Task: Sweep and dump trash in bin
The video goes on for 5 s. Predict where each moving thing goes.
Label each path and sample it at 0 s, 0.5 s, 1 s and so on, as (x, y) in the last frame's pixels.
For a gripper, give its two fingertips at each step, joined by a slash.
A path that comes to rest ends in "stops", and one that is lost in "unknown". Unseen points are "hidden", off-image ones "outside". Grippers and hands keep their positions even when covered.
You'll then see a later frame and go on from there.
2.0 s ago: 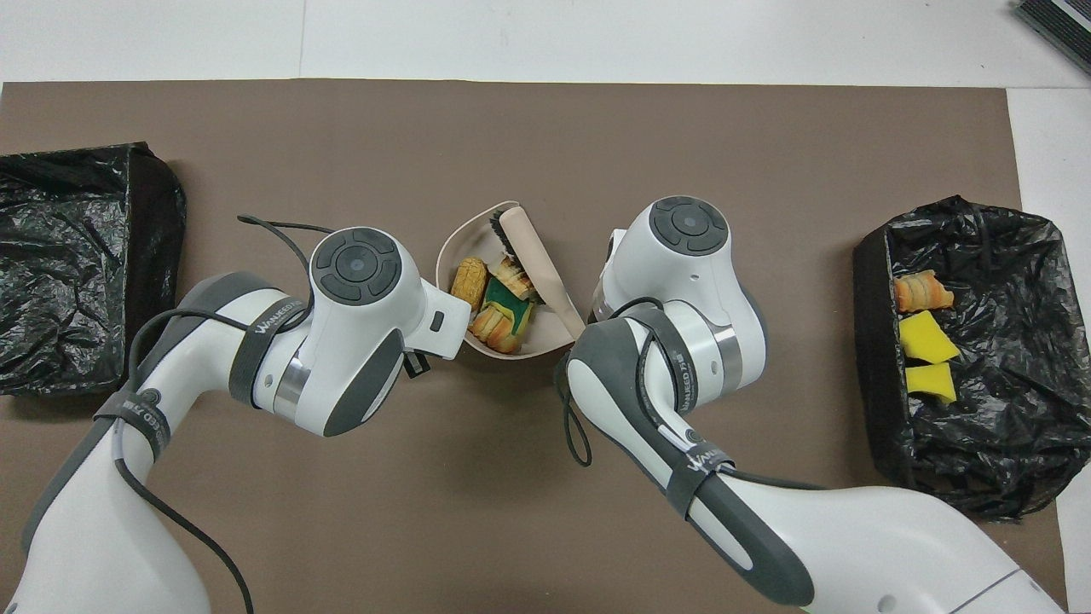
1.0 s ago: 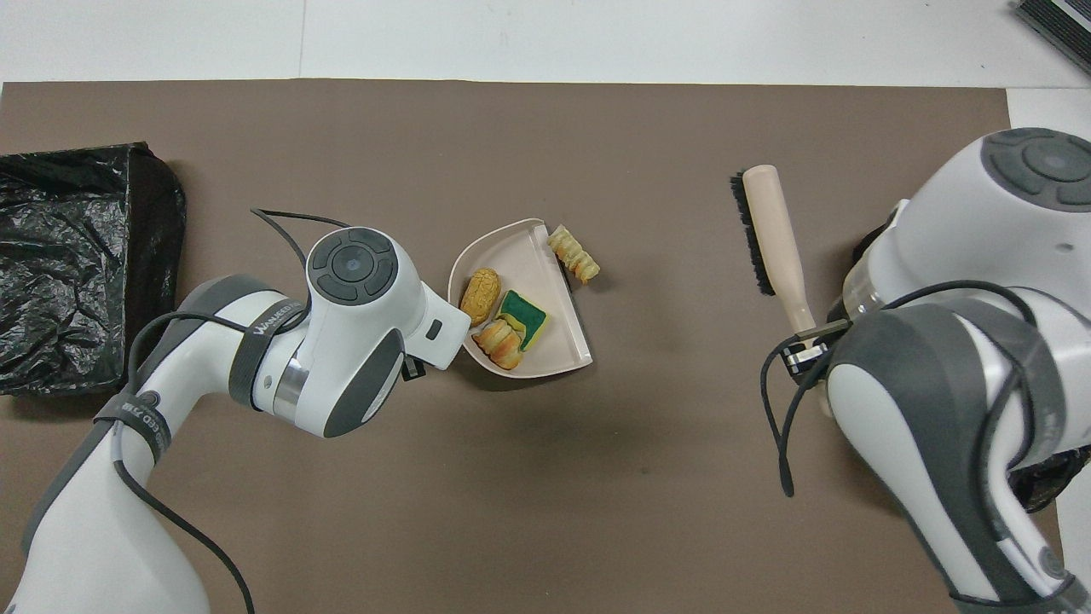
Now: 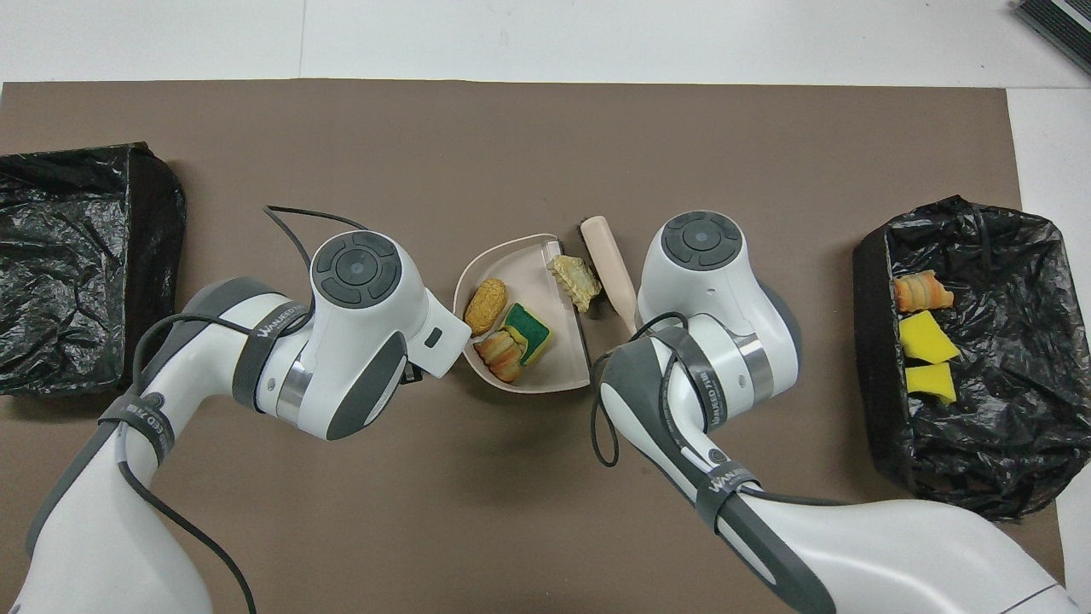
beige dustpan: (508, 317) (506, 319) (499, 319) (486, 310) (399, 302) (288, 281) (174, 287) (64, 302) (8, 305) (2, 281) (2, 246)
beige hand brush: (627, 312) (563, 334) (606, 344) (639, 378) (613, 413) (540, 459) (542, 471) stops
golden oval bread roll: (486, 305) (481, 309) (483, 307) (466, 296) (378, 284) (269, 264) (158, 270) hidden hidden hidden hidden
orange striped croissant: (499, 355) (496, 356) (495, 358) (478, 350) (393, 347) (288, 329) (176, 335) (59, 346) hidden hidden hidden
green and yellow sponge: (527, 333) (518, 338) (522, 339) (509, 331) (425, 323) (322, 304) (210, 309) (87, 325) hidden hidden (9, 273)
pale ridged pastry piece: (575, 281) (520, 300) (534, 304) (521, 291) (434, 278) (329, 254) (217, 260) (99, 276) (20, 286) (2, 262) (19, 233)
robot's left gripper: (413, 349)/(409, 329) (412, 348)/(409, 328) (407, 342)/(405, 322) (396, 335)/(395, 314) (285, 325)/(286, 302) (178, 309)/(179, 284) (59, 306)/(60, 280) outside outside outside outside
robot's right gripper: (657, 368)/(641, 375) (585, 400)/(568, 405) (634, 417)/(615, 422) (675, 463)/(654, 467) (644, 493)/(624, 495) (549, 538)/(529, 539) (552, 550)/(533, 551) (553, 549)/(534, 550) (576, 512)/(518, 513) (660, 385)/(594, 385) (753, 293)/(683, 295)

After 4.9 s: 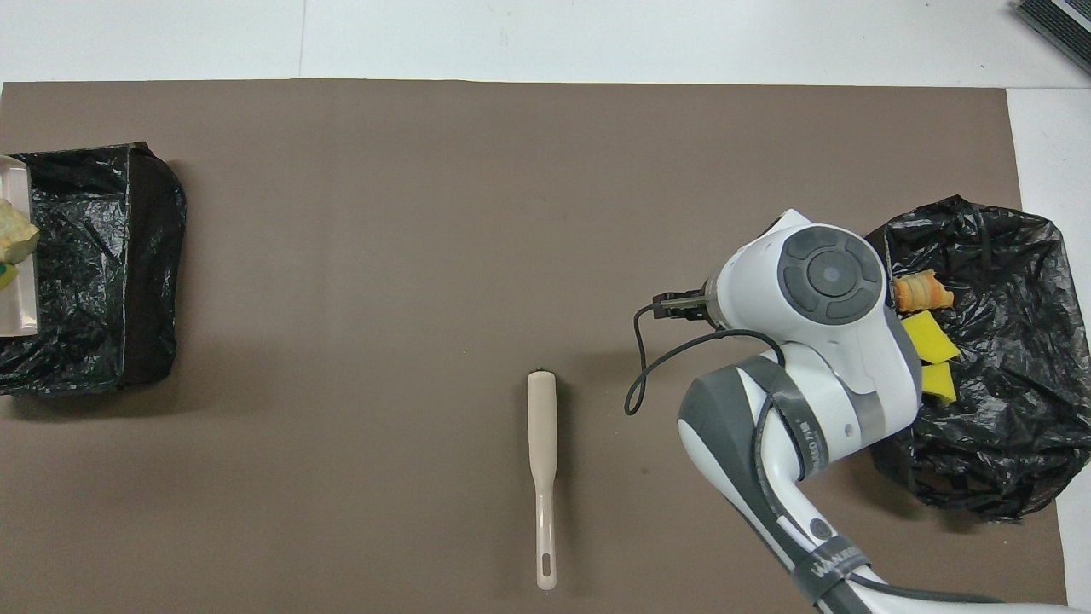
beige dustpan: (2, 246) (1, 250) (0, 252) hidden (63, 260) (189, 243) (302, 212) (432, 195) (484, 205) (529, 214) (530, 213)
green and yellow sponge: (0, 271) (48, 282) (77, 288) (77, 288) hidden (77, 288) hidden (77, 288) stops
pale ridged pastry piece: (9, 232) (67, 239) (102, 244) (102, 244) hidden hidden hidden (102, 244) stops
robot's left gripper: outside outside outside outside outside (68, 316)/(52, 293) (243, 314)/(219, 301) (422, 299)/(398, 295) (507, 307)/(486, 305) (534, 296)/(514, 296) (541, 278)/(477, 287)
robot's right gripper: (740, 305)/(672, 308) (830, 268)/(750, 270) (971, 312)/(872, 304) (979, 322)/(889, 312) (988, 322)/(899, 317) (997, 321)/(908, 315) (1053, 328)/(960, 319) (1057, 329)/(964, 319) (1051, 330)/(959, 321) stops

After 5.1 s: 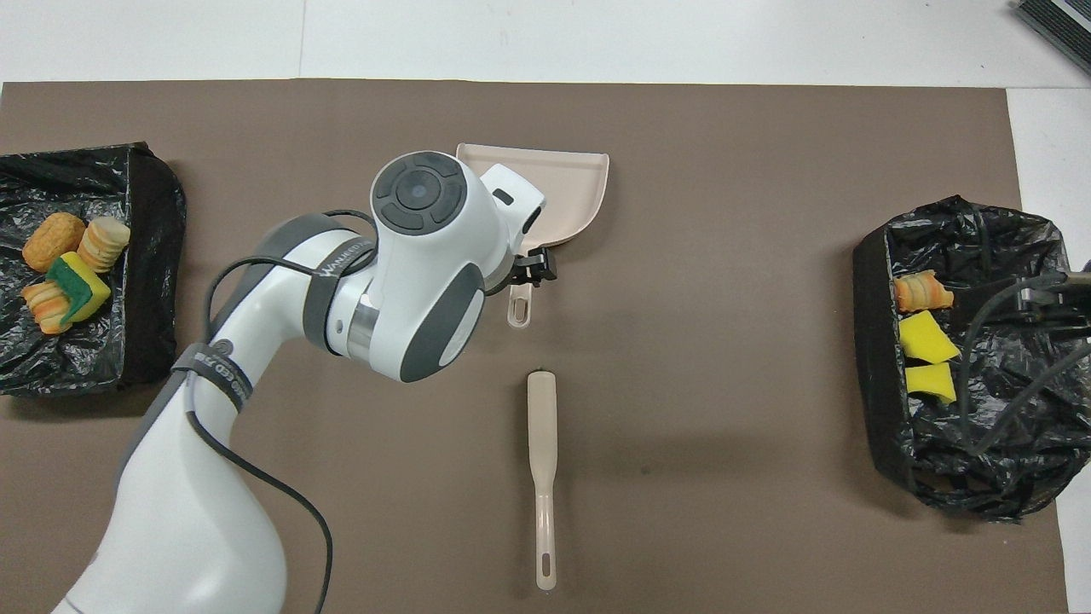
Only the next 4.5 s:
robot's left gripper: (534, 278)/(470, 287) (432, 265)/(364, 274) (331, 268)/(260, 267) (256, 254)/(176, 247) (219, 265)/(131, 254) (158, 285)/(65, 279) (157, 267)/(65, 262) stops

